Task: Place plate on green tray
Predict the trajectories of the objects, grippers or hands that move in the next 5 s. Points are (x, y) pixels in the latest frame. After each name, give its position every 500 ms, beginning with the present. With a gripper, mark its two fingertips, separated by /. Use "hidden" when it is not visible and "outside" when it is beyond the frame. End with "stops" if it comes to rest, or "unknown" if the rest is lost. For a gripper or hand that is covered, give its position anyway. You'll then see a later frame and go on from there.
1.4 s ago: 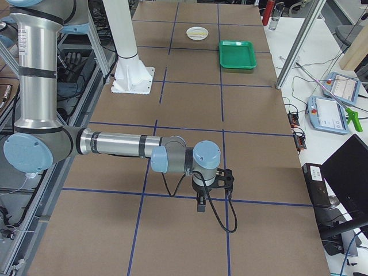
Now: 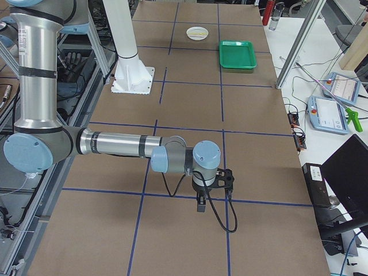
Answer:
white plate with yellow utensil: (197, 33) (197, 33) (197, 33) (197, 33) (198, 34) (210, 37) (221, 40) (233, 44) (239, 47) (239, 51) (239, 53)
right gripper: outside outside (198, 23)/(198, 21) (198, 26)/(198, 24) (199, 30)/(199, 27) (208, 32)/(208, 30) (218, 35)/(217, 33) (227, 38)/(226, 36) (233, 42)/(232, 41) (229, 38)/(227, 37) (225, 36)/(223, 34)

